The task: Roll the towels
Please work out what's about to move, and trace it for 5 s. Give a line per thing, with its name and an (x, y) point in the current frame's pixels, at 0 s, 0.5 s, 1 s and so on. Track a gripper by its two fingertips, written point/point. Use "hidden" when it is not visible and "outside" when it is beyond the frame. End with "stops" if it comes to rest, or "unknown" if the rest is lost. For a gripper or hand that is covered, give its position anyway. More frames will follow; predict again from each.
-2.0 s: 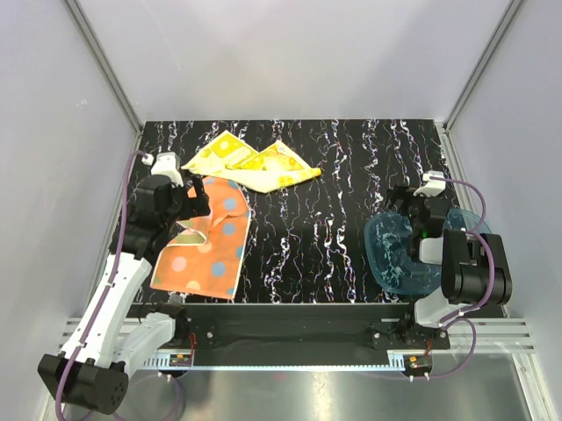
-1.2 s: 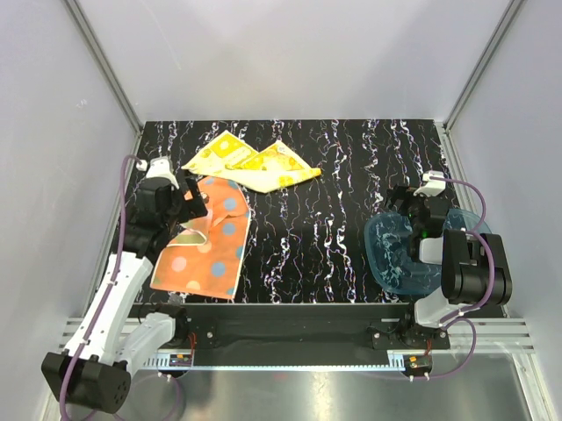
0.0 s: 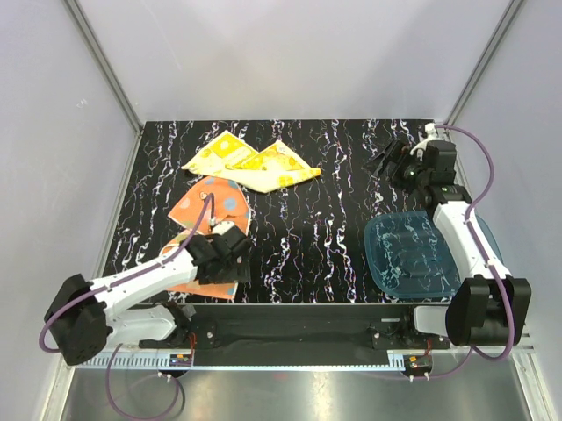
orange polka-dot towel: (207, 241) (208, 240) (209, 239) (214, 242) (217, 245) (217, 245) (216, 245) (242, 240) (258, 237) (268, 235) (279, 233)
robot's left gripper: (215, 280)/(243, 278) (227, 288)/(242, 286) (234, 285)/(234, 285) (235, 296)/(235, 296) (227, 308)/(227, 308) (225, 309)/(225, 309) (220, 309)/(220, 309) (217, 289)/(217, 289) (213, 271)/(213, 271) (210, 253)/(210, 253) (201, 224)/(201, 224)
robot's right gripper: (365, 166)/(386, 177) (353, 178)/(375, 187) (352, 180)/(373, 190) (282, 203)/(303, 204) (246, 197)/(265, 198) (244, 205)/(260, 206) (243, 210)/(245, 210) (269, 203)/(269, 203) (328, 220)/(328, 220) (339, 219)/(339, 219) (329, 195)/(329, 195)

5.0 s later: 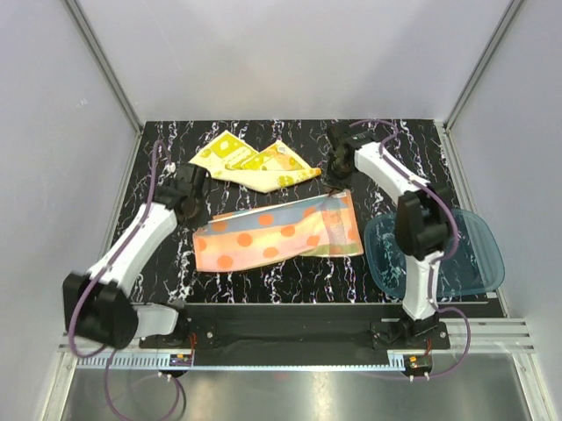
orange polka-dot towel: (279, 233) (273, 213) (273, 213) (273, 213) (273, 213) (273, 213) (270, 214) (266, 216) (261, 218) stops
robot's left gripper: (201, 224)/(201, 224) (188, 182)/(211, 177) (180, 231)/(205, 220) (190, 264)/(206, 251) (189, 259)/(203, 247) (191, 250)/(199, 243) (194, 242)/(194, 242) (179, 238)/(179, 238) (178, 243)/(178, 243) (179, 243)/(179, 243) (184, 241)/(184, 241)
robot's right gripper: (329, 195)/(329, 195) (328, 173)/(351, 182) (340, 193)/(367, 201) (341, 189)/(367, 196) (342, 197)/(366, 203) (343, 201)/(363, 206) (340, 207)/(359, 212) (329, 235)/(345, 239) (336, 248)/(349, 250) (339, 248)/(342, 249) (341, 244)/(341, 244)

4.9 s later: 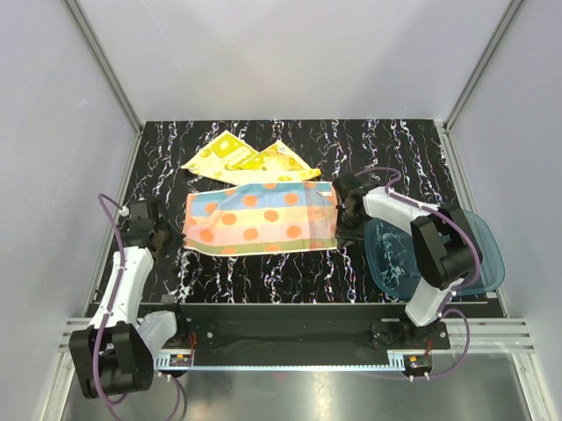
orange polka-dot towel: (262, 219) (266, 231) (263, 235) (264, 228) (264, 226) stops
robot's left gripper: (183, 242)/(183, 242) (181, 243)/(181, 243) (178, 248)/(178, 248) (177, 235)/(177, 235) (181, 228)/(181, 228) (175, 226)/(189, 218) (157, 217)/(175, 207) (190, 230)/(204, 222) (192, 214)/(205, 208) (181, 205)/(196, 198) (177, 239)/(195, 229)
robot's right gripper: (341, 246)/(341, 246) (348, 239)/(348, 239) (350, 239)/(350, 239) (342, 210)/(342, 210) (339, 205)/(339, 205) (330, 191)/(348, 196) (334, 189)/(353, 195) (318, 205)/(320, 206) (317, 213)/(320, 214) (309, 199)/(324, 203) (317, 191)/(333, 196)

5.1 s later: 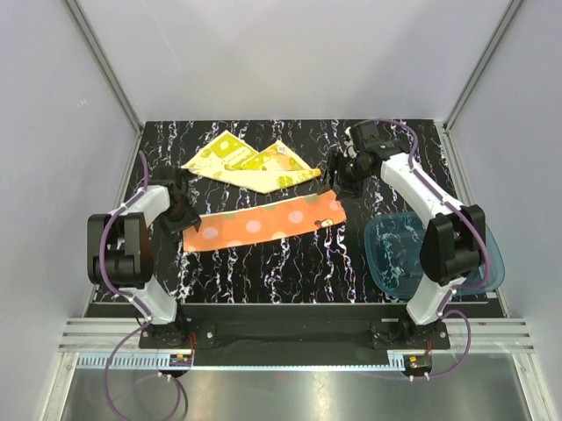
orange polka-dot towel: (264, 222) (263, 218) (260, 217) (260, 217) (261, 216) (266, 216) (281, 215) (280, 213) (266, 214) (256, 215) (252, 216)
robot's left gripper: (180, 239)/(195, 230) (191, 222)/(191, 222) (172, 210)/(191, 200) (173, 190)/(195, 183) (174, 191)/(195, 184) (176, 191)/(198, 185) (176, 220)/(199, 215) (174, 229)/(197, 223) (166, 231)/(190, 223) stops
robot's right gripper: (319, 193)/(336, 198) (328, 204)/(345, 209) (329, 212)/(342, 217) (335, 220)/(349, 226) (337, 222)/(346, 226) (345, 219)/(345, 219) (362, 213)/(362, 213) (356, 197)/(356, 197) (310, 184)/(310, 184) (266, 194)/(266, 194) (242, 204)/(242, 204)

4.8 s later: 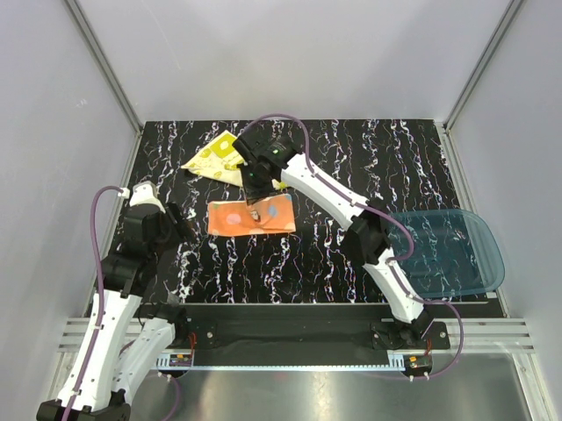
orange polka-dot towel: (253, 216) (250, 216) (249, 216) (249, 215) (248, 215) (248, 218) (245, 227) (246, 228) (245, 225) stops
robot's left gripper: (166, 231)/(189, 223) (165, 231)/(188, 223) (164, 231)/(188, 223) (184, 232)/(204, 226) (218, 212)/(236, 207) (212, 218)/(229, 214) (205, 204)/(222, 200) (208, 214)/(226, 209) (213, 224)/(229, 218) (211, 206)/(228, 201) (241, 203)/(260, 207)
robot's right gripper: (250, 203)/(250, 203) (237, 208)/(237, 208) (210, 209)/(226, 207) (258, 186)/(267, 187) (283, 206)/(283, 206) (286, 228)/(286, 228) (276, 245)/(276, 245) (278, 209)/(278, 209) (291, 229)/(291, 229) (298, 238)/(298, 238) (299, 228)/(320, 232)

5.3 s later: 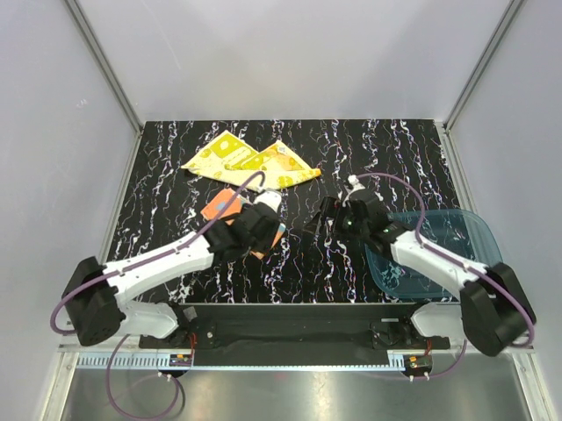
orange polka-dot towel: (243, 224) (243, 224) (243, 224) (244, 224) (245, 225) (252, 229) (256, 233) (260, 237) (266, 239) (264, 237) (260, 236)
robot's left gripper: (250, 232)/(267, 239) (255, 246)/(271, 254) (258, 250)/(272, 258) (257, 249)/(268, 253) (264, 251)/(264, 251) (273, 259)/(273, 259) (274, 262)/(274, 262) (278, 267)/(278, 267) (284, 256)/(284, 256) (269, 251)/(269, 251) (263, 252)/(263, 252)
robot's right gripper: (306, 227)/(328, 232) (319, 224)/(342, 230) (321, 227)/(345, 233) (319, 230)/(343, 236) (308, 229)/(331, 236) (287, 230)/(302, 239) (291, 236)/(291, 236) (296, 221)/(308, 225) (308, 208)/(317, 210) (293, 221)/(297, 222) (276, 233)/(278, 233)

